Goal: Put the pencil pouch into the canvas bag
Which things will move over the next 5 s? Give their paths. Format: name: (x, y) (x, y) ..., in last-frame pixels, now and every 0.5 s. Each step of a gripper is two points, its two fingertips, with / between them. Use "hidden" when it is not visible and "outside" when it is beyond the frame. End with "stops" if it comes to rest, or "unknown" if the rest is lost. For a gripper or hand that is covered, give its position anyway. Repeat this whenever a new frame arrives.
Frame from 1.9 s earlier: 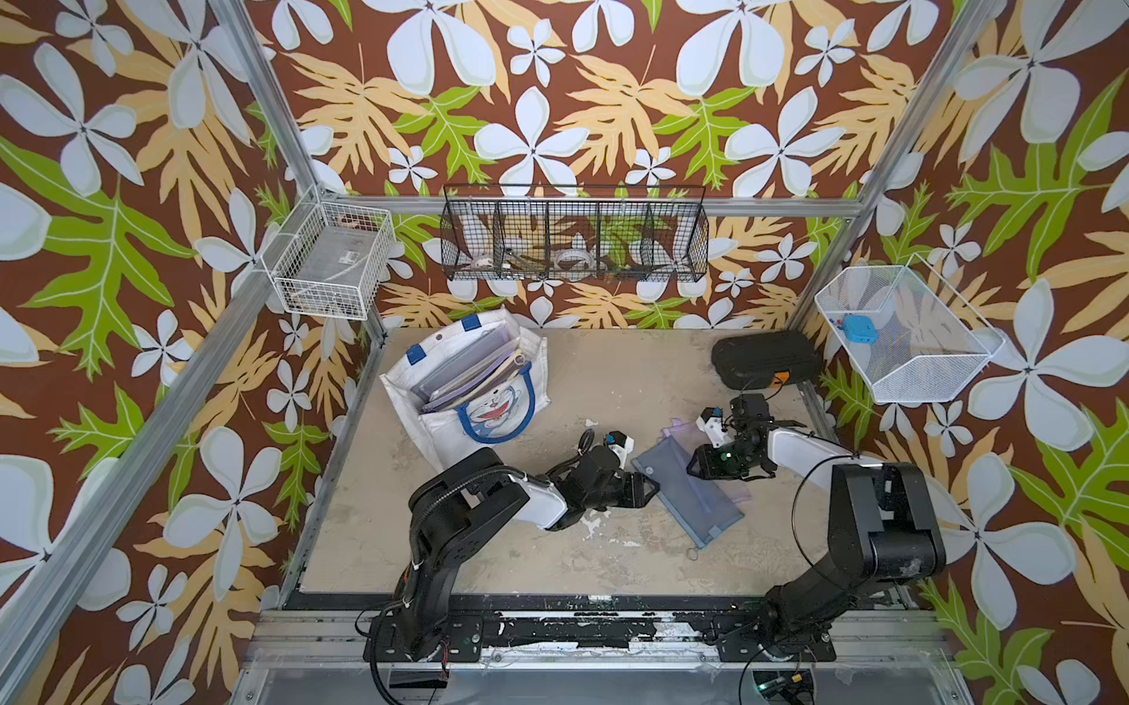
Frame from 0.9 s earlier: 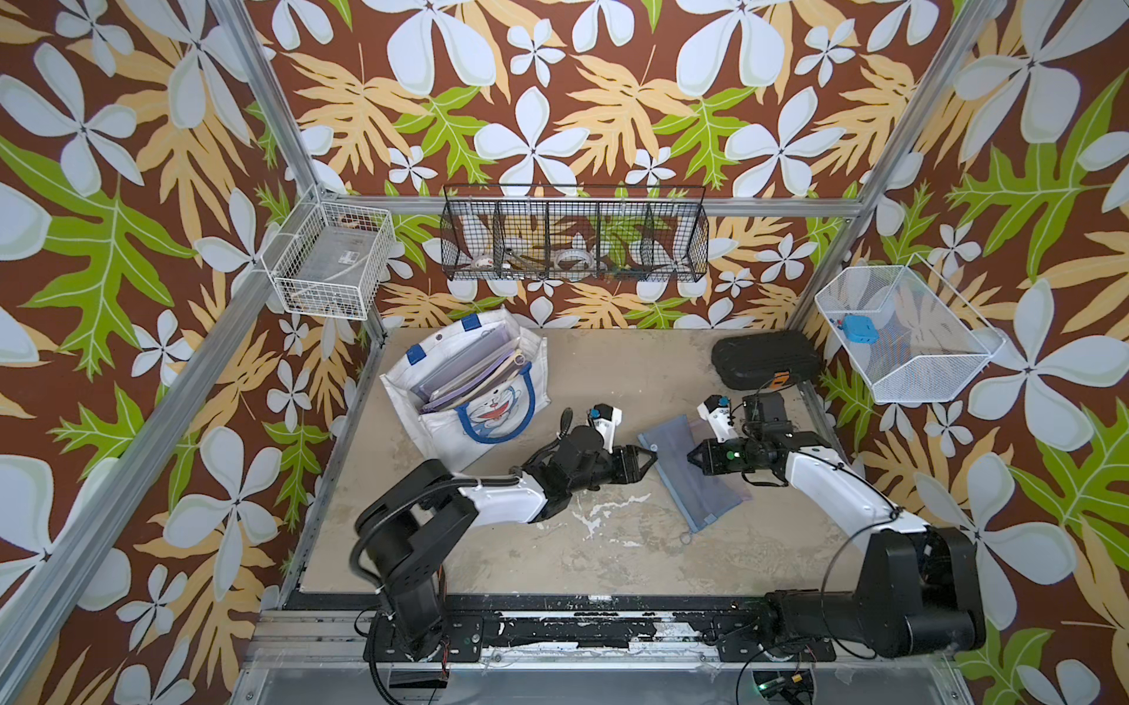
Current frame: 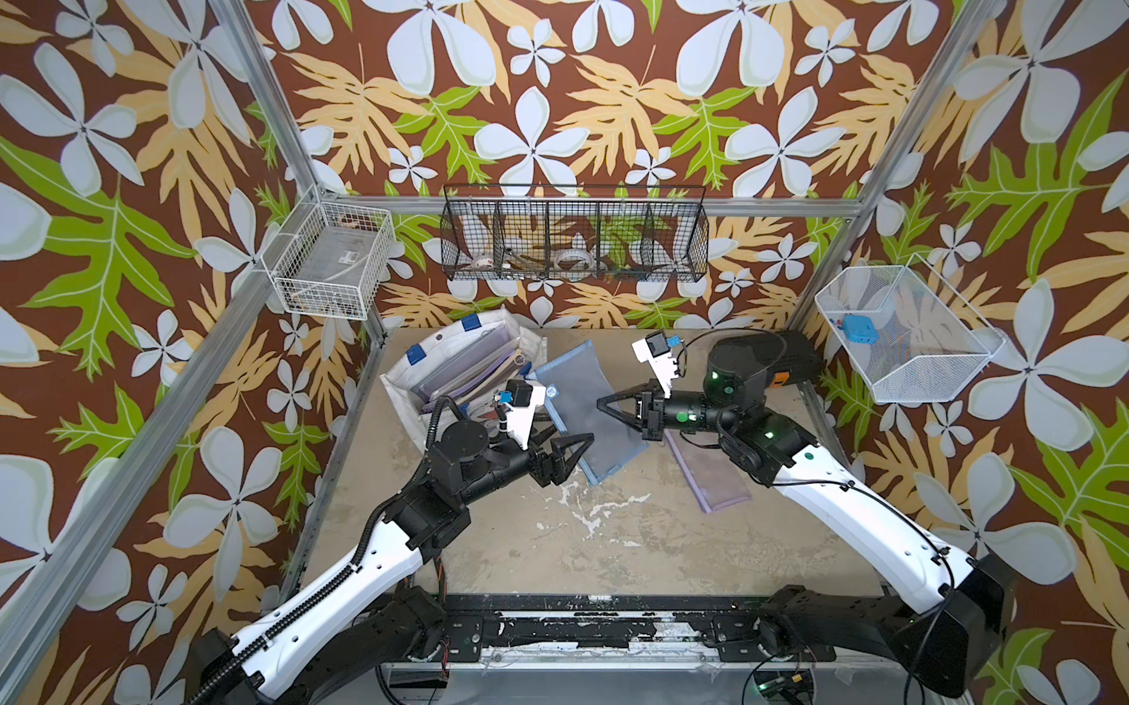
blue-grey mesh pencil pouch: (591, 411) (570, 386) (519, 364) (482, 352) (474, 358) stops
robot's left gripper: (566, 417)/(592, 436) (559, 403)/(560, 404) (501, 336)/(503, 337) (465, 351)/(467, 352) (464, 366)/(465, 367) (472, 363)/(474, 365) (469, 355)/(488, 366) (491, 332)/(500, 335) (503, 362)/(509, 364) (479, 337)/(495, 341) (554, 415)/(577, 427)
robot's right gripper: (598, 404)/(599, 403) (587, 396)/(592, 388) (609, 395)/(642, 370) (636, 405)/(668, 382) (641, 407)/(669, 385) (650, 405)/(678, 383) (651, 404)/(679, 383) (654, 398)/(684, 379) (655, 393)/(686, 375) (653, 406)/(688, 391) (695, 423)/(729, 427)

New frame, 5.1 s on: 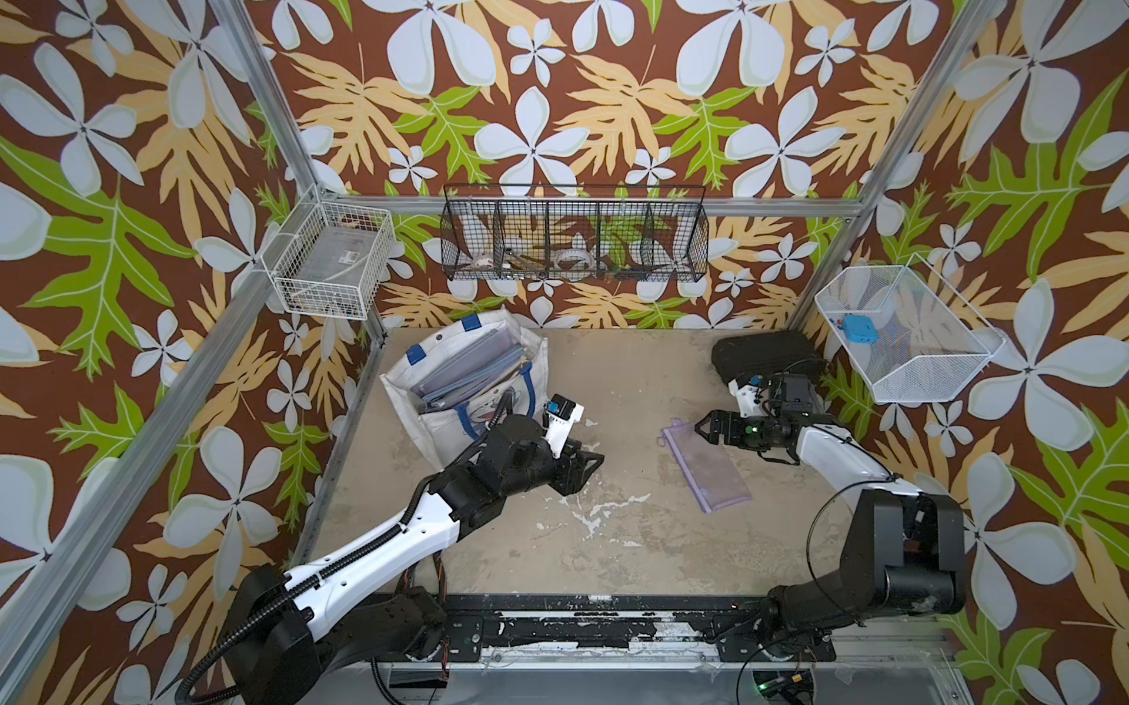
purple mesh pencil pouch: (706, 465) (702, 465) (666, 472) (637, 478) (639, 478) (643, 478) (645, 479) (648, 479) (649, 485) (654, 491) (638, 457)
robot's left gripper: (580, 443)/(601, 456) (596, 470)/(614, 484) (597, 471)/(615, 483) (584, 469)/(604, 473) (601, 478)/(616, 478) (616, 468)/(628, 466) (616, 470)/(629, 468) (619, 472)/(633, 471) (626, 478)/(638, 476) (631, 482)/(633, 481) (629, 453)/(630, 453)
robot's right gripper: (696, 428)/(729, 434) (696, 454)/(731, 460) (660, 469)/(692, 468) (642, 477)/(674, 474) (641, 475)/(665, 473) (638, 482)/(658, 481) (662, 470)/(691, 471) (651, 475)/(673, 477) (646, 480)/(664, 481) (653, 486)/(661, 487) (652, 462)/(673, 459)

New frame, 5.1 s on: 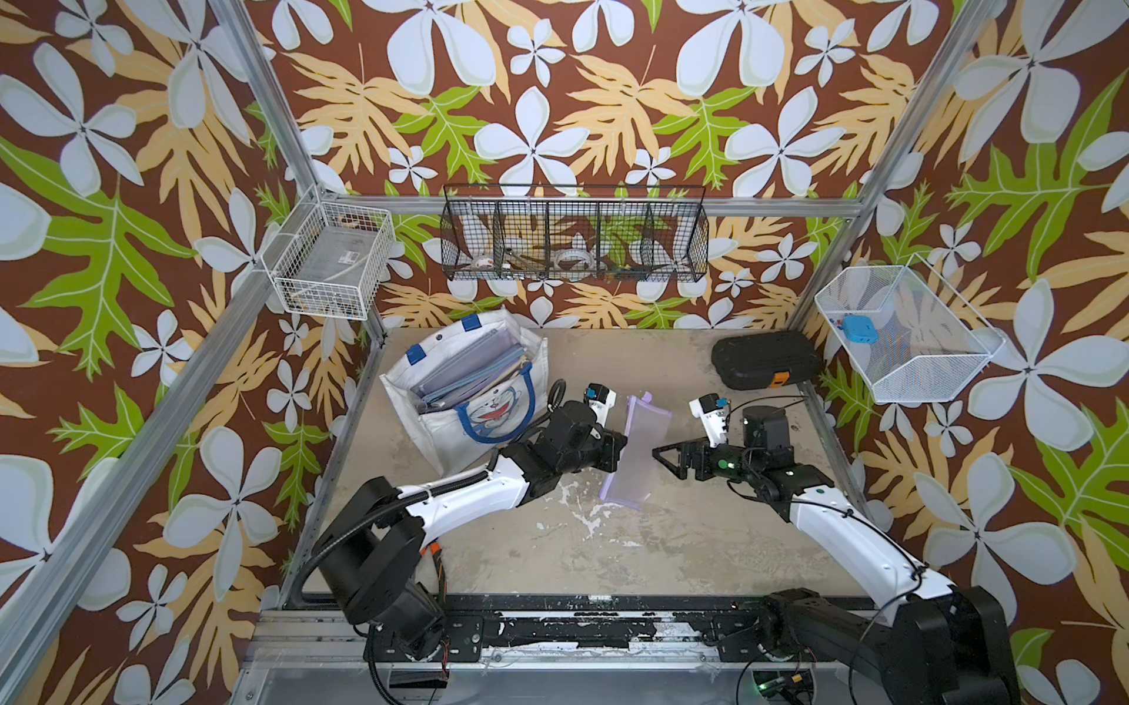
purple mesh pencil pouch: (635, 451) (585, 419) (532, 385) (482, 352) (474, 360) (472, 362) stops
robot's left gripper: (625, 440)/(626, 440) (567, 351)/(569, 352) (480, 299)/(482, 301) (478, 342)/(479, 343) (477, 365)/(478, 366) (477, 361)/(478, 362) (459, 339)/(487, 356) (423, 397)/(478, 403) (413, 456)/(461, 446) (414, 457)/(461, 448) (415, 446)/(460, 437)
robot's right gripper: (653, 453)/(677, 448) (664, 426)/(691, 414) (658, 417)/(681, 404) (656, 420)/(679, 407) (657, 420)/(680, 407) (657, 424)/(679, 410) (662, 420)/(687, 405) (691, 424)/(730, 412) (727, 431)/(773, 441) (737, 437)/(782, 447) (739, 431)/(784, 440)

